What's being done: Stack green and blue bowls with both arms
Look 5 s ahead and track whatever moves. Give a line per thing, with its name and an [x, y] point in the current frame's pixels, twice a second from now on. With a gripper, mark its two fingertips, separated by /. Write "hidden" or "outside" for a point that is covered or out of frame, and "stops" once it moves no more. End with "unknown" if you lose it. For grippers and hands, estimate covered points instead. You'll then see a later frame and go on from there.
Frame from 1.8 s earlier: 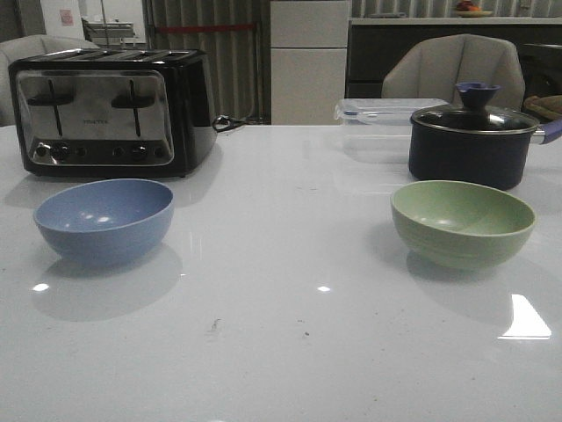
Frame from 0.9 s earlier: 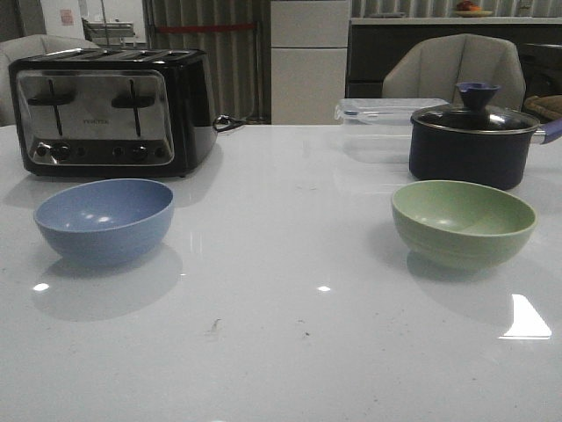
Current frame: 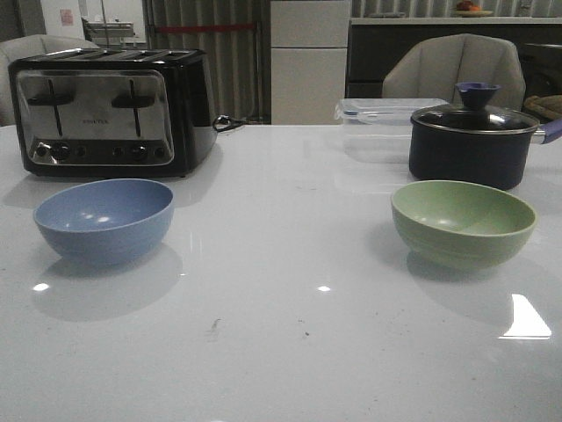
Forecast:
green bowl: [464, 225] [464, 225] [464, 225] [464, 225] [463, 224] [442, 226] [336, 240] [285, 274] [282, 284] stops
robot's right gripper: outside outside outside outside [498, 222]/[549, 228] [507, 216]/[526, 218] [386, 187]/[404, 186] [335, 271]/[355, 268] [332, 199]/[373, 192] [479, 182]/[523, 167] outside

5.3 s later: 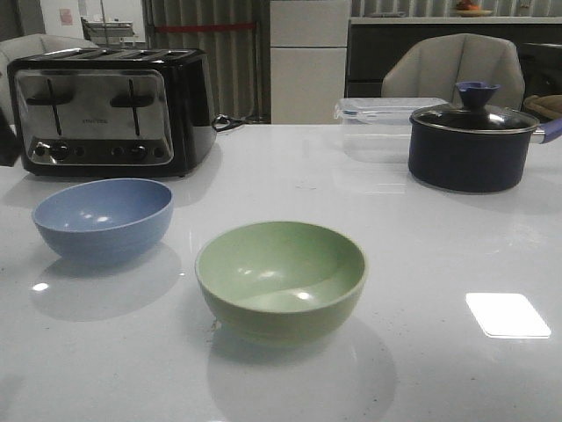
blue bowl: [104, 222] [104, 222] [101, 208] [119, 192] [228, 172] [260, 193] [270, 227] [280, 260] stops
robot's left gripper: outside [28, 205]/[82, 211] [51, 224]/[73, 227] [51, 167]/[63, 167] [166, 128]/[178, 129] [227, 225]/[238, 227] [224, 233]/[251, 238] [144, 115]/[175, 119] outside outside outside

